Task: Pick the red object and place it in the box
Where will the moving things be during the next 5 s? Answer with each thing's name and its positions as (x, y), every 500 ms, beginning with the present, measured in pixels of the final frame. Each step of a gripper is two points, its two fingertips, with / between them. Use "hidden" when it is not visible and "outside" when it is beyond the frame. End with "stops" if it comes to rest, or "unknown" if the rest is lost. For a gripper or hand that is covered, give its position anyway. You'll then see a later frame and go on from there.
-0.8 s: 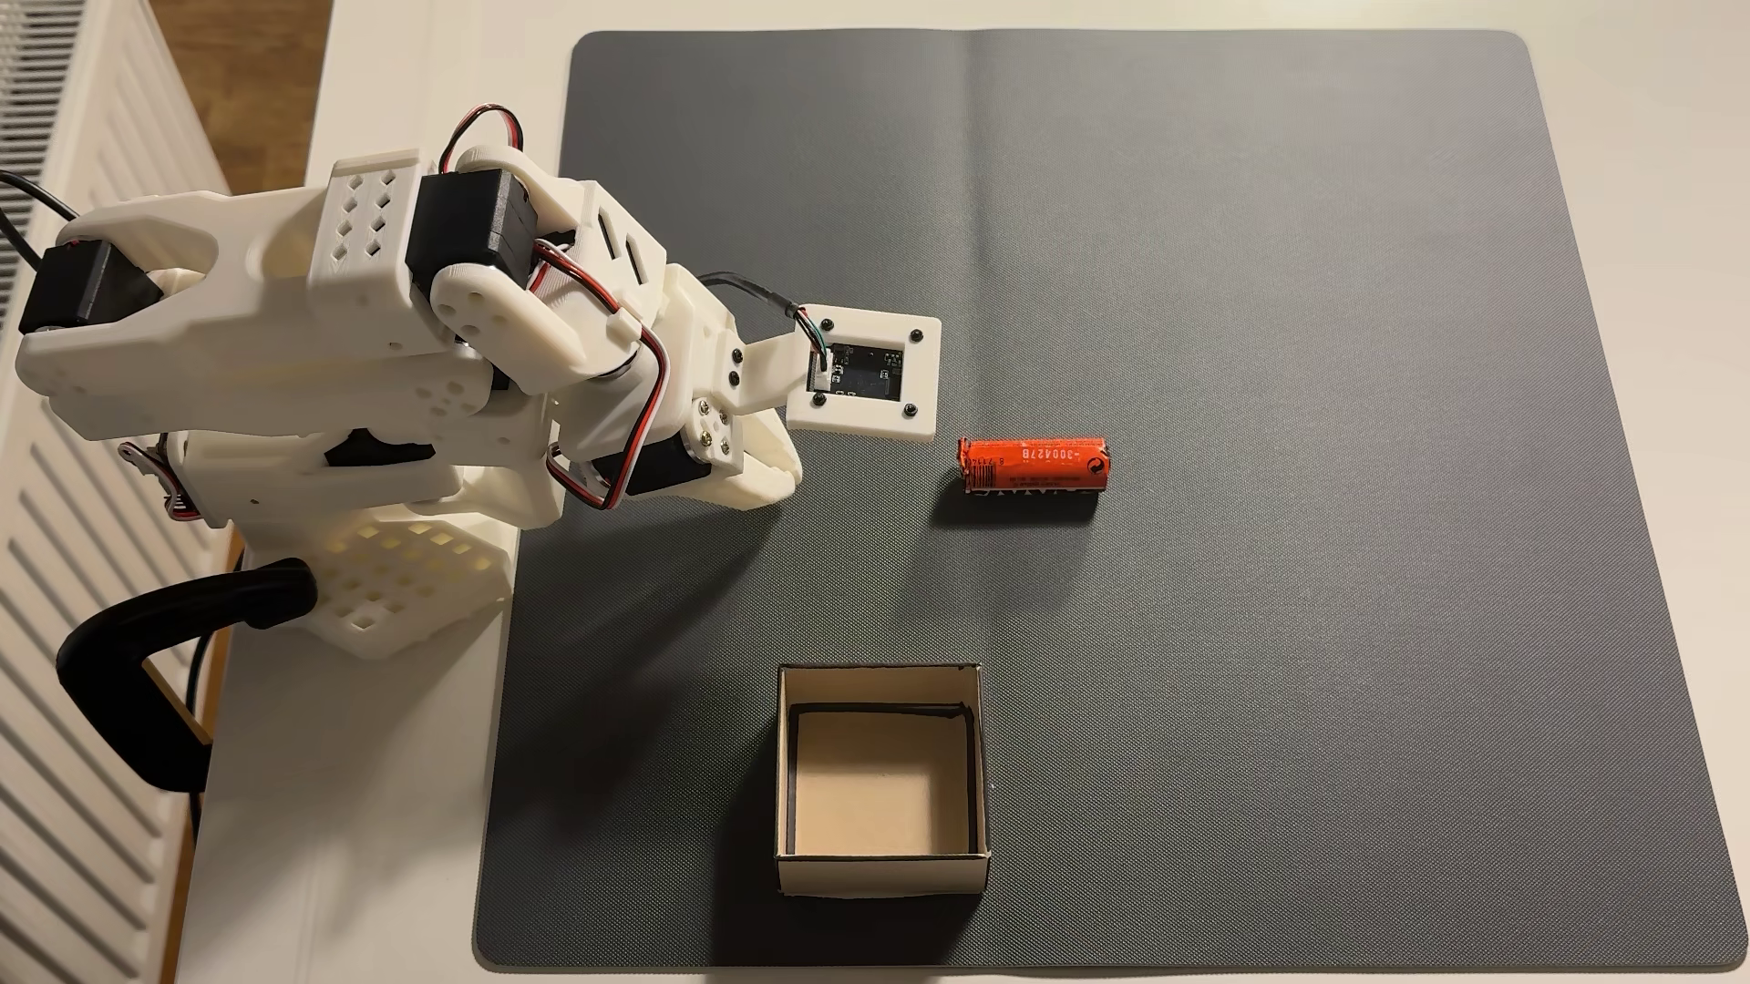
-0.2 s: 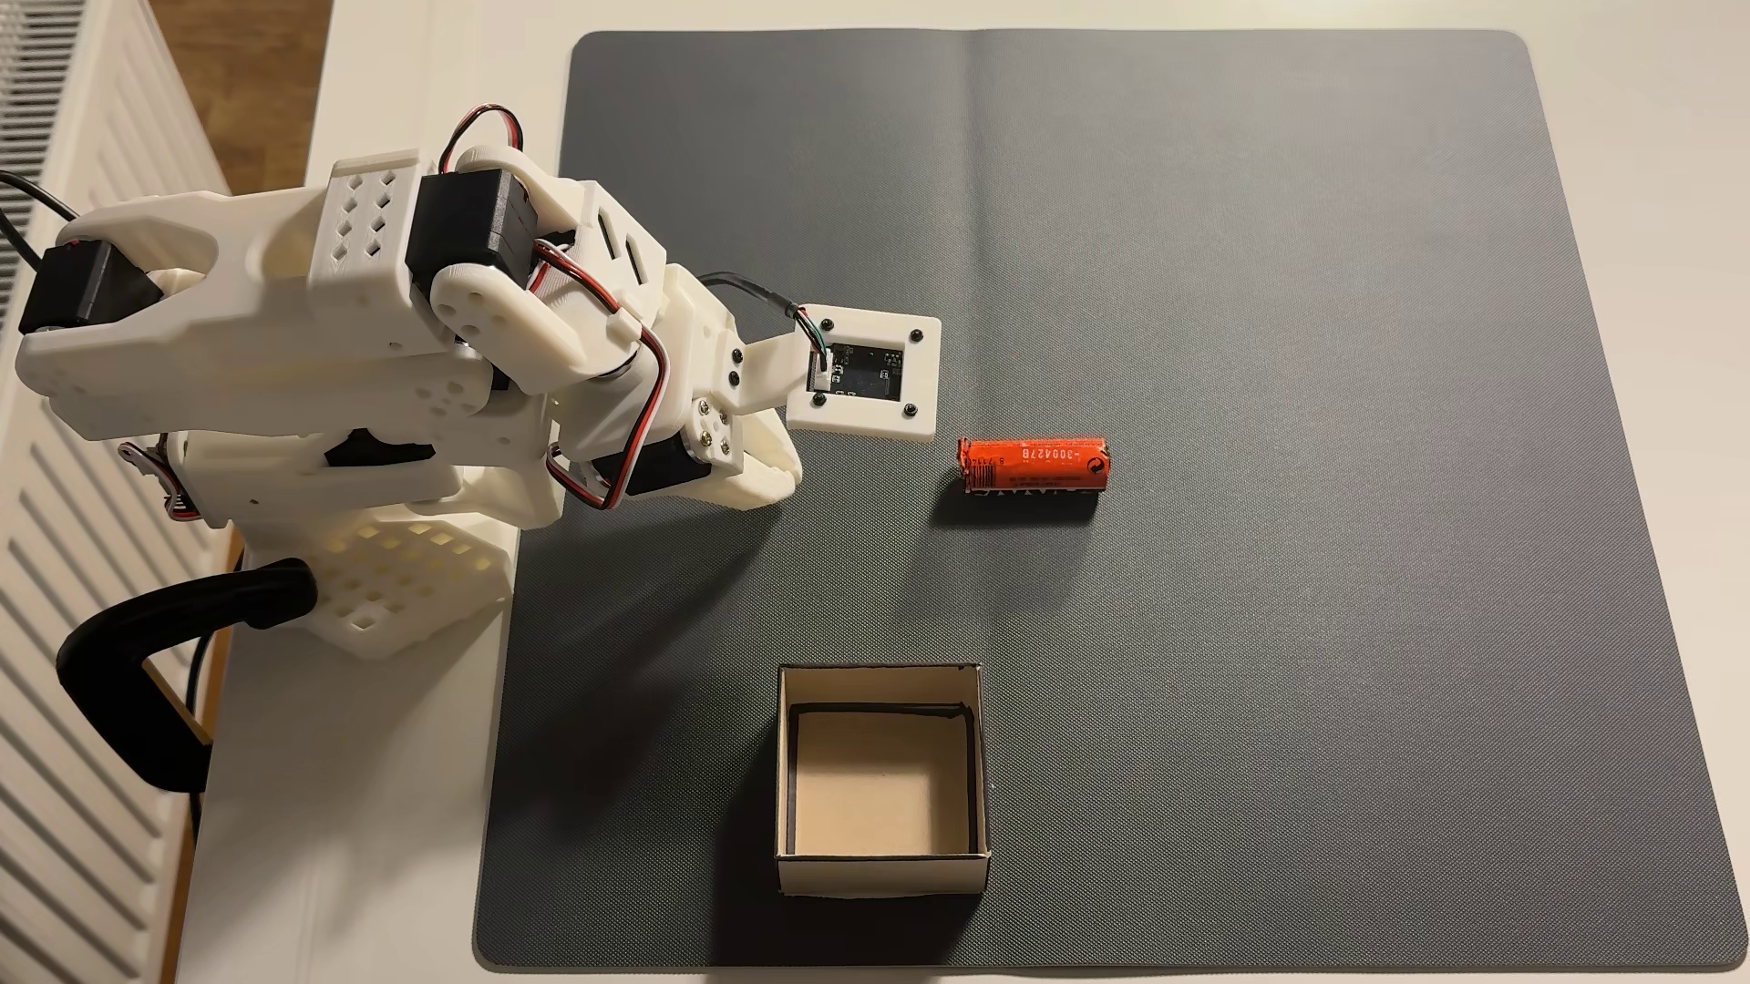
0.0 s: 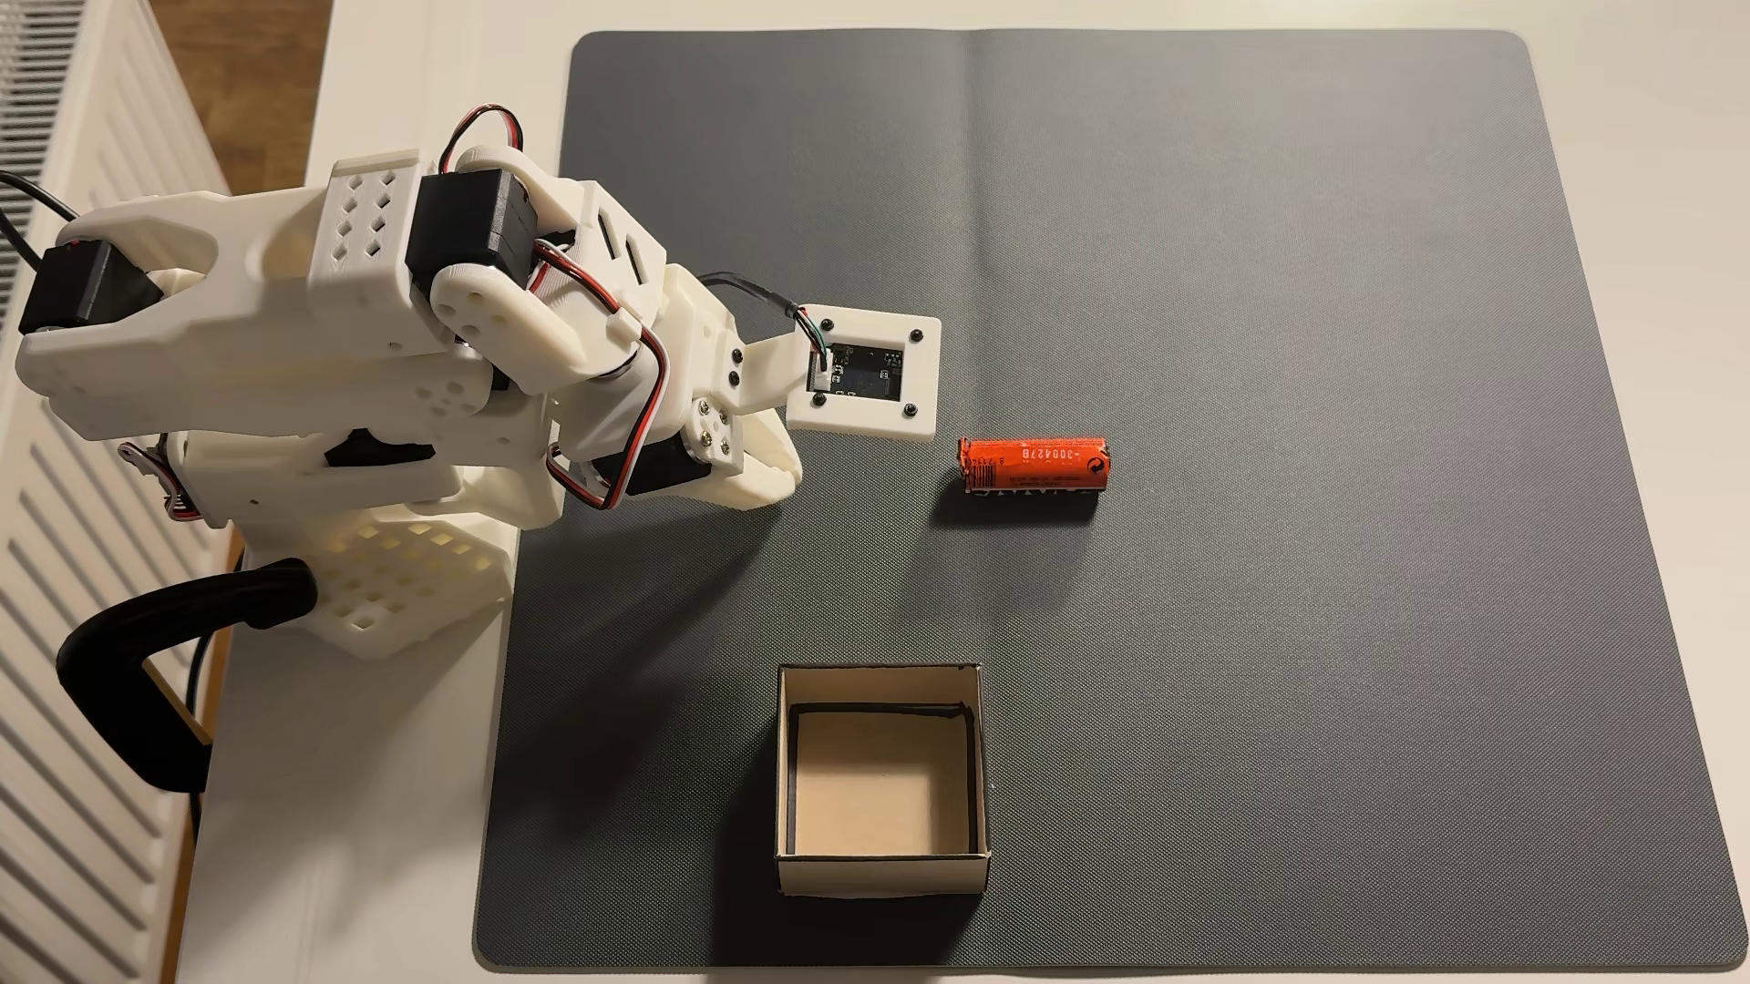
red cylindrical pack: (1034, 465) (1034, 465) (1034, 465) (1034, 465) (1034, 465) (1034, 465) (1035, 470) (1035, 476) (1040, 430) (971, 497) (877, 641)
gripper: (822, 511)/(822, 511) (822, 511)/(822, 511) (832, 491)/(832, 491) (883, 413)/(883, 413) (1040, 414)/(1016, 417) (1076, 435)/(1002, 440) (1076, 485)/(1004, 485) (1084, 503)/(1054, 502) (1135, 405)/(1104, 409) (1057, 506)/(1024, 516) (944, 683)/(913, 685)

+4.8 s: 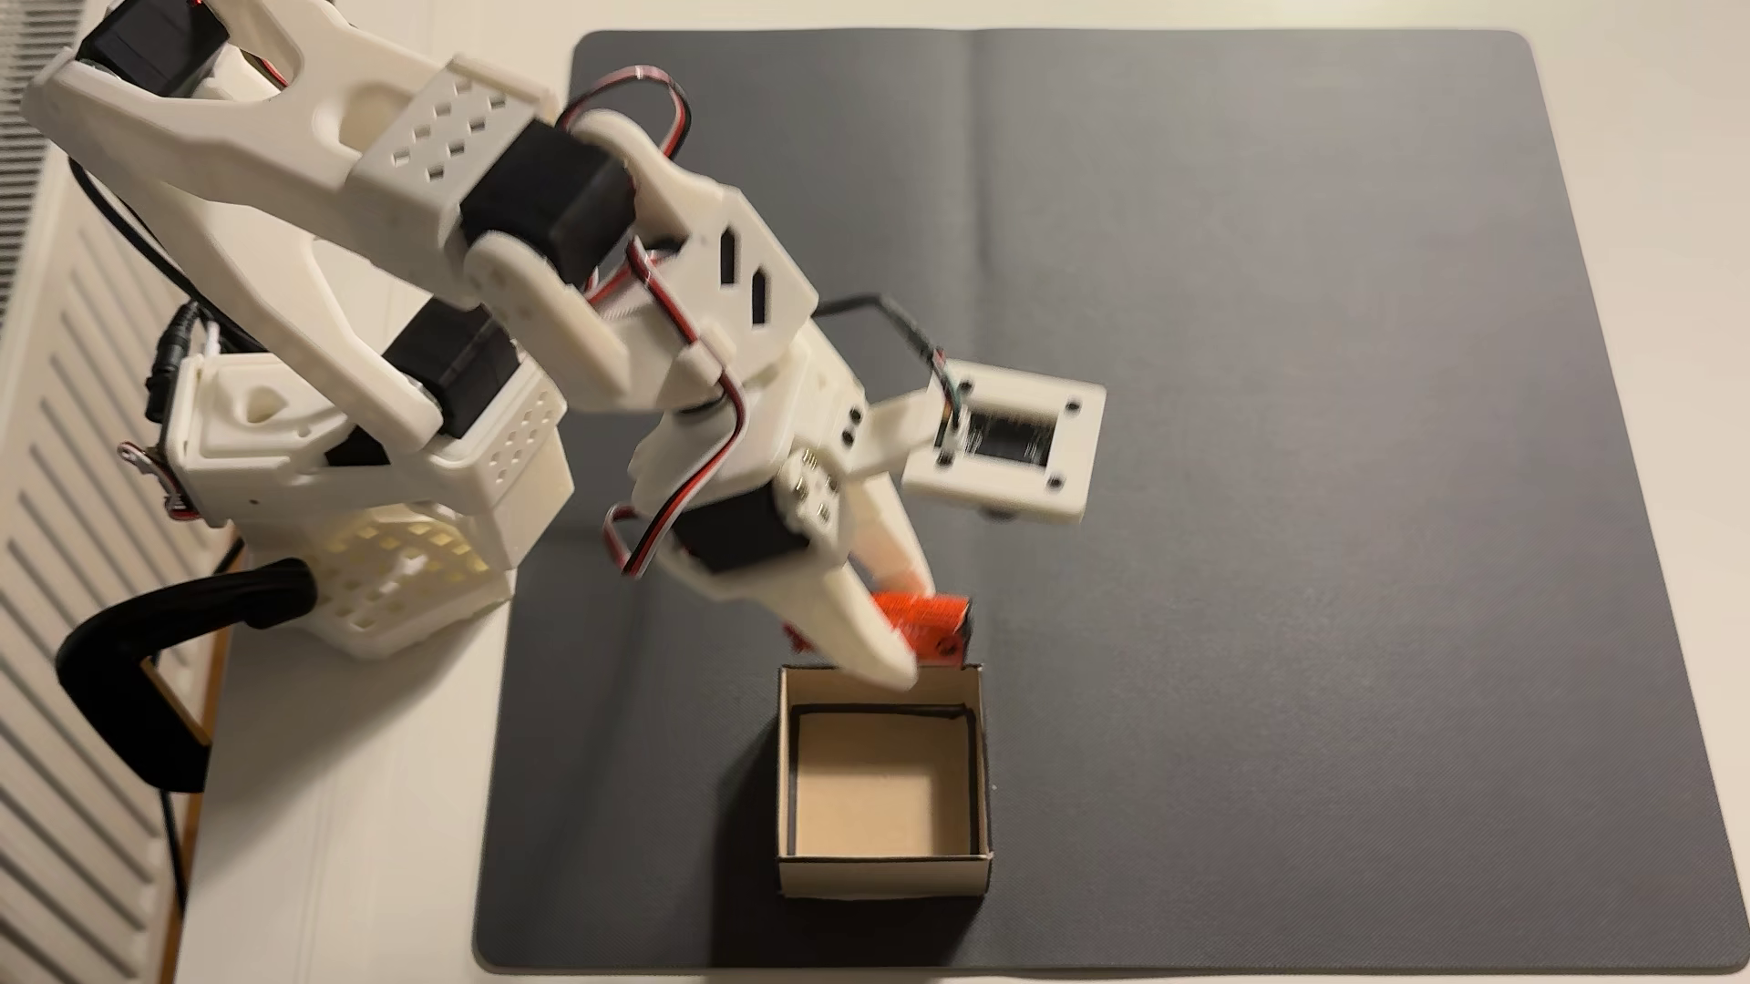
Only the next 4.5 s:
red cylindrical pack: (878, 626) (876, 664) (881, 699) (909, 737) (927, 810) stops
gripper: (952, 644)/(920, 648) (947, 702)/(917, 704) (943, 724)/(907, 726) (943, 724)/(906, 725) (929, 716)/(863, 717) (977, 522)/(967, 523) (936, 407)/(936, 408) (886, 492)/(886, 492) (822, 511)/(822, 511) (820, 512)/(819, 512)

